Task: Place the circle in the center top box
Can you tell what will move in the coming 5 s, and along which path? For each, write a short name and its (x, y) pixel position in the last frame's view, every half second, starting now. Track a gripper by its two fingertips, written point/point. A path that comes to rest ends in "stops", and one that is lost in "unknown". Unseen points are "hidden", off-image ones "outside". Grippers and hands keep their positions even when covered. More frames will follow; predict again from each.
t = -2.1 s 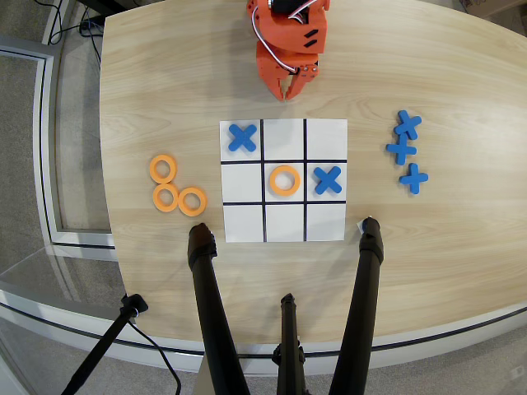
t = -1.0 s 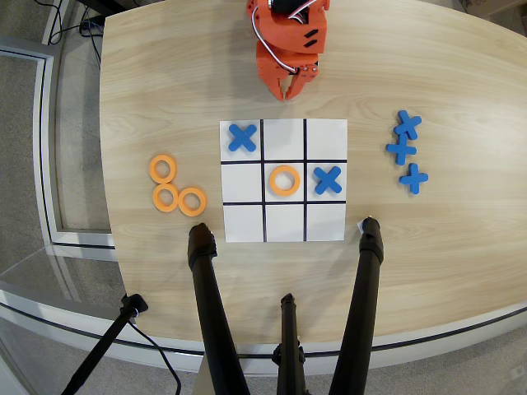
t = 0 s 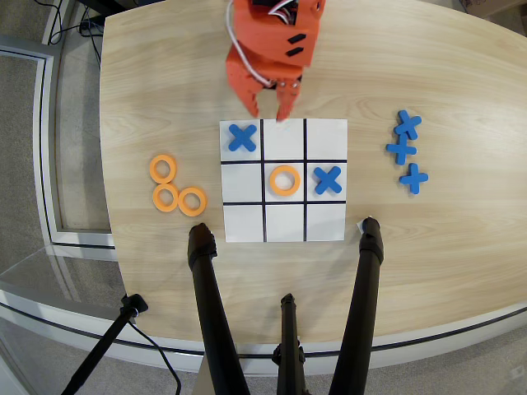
gripper: (260, 119)/(276, 121) (208, 183)/(240, 198) (189, 196)/(216, 213) (195, 207)/(220, 224) (197, 205)/(221, 223) (204, 193)/(228, 211) (208, 176)/(227, 191) (208, 174)/(214, 179) (209, 172)/(211, 174) (205, 190)/(208, 193) (290, 210)/(294, 211)

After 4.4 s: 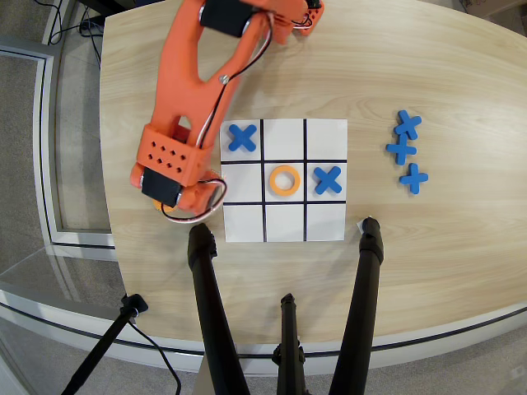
gripper: (204, 178)/(207, 180) (270, 205)/(274, 206) (302, 231)/(305, 232) (292, 230)/(295, 232) (296, 227)/(299, 228) (296, 226)/(308, 230) (279, 237)/(298, 244) (276, 152)/(299, 157) (280, 105)/(299, 105) (280, 107)/(297, 106) (276, 97)/(276, 97)

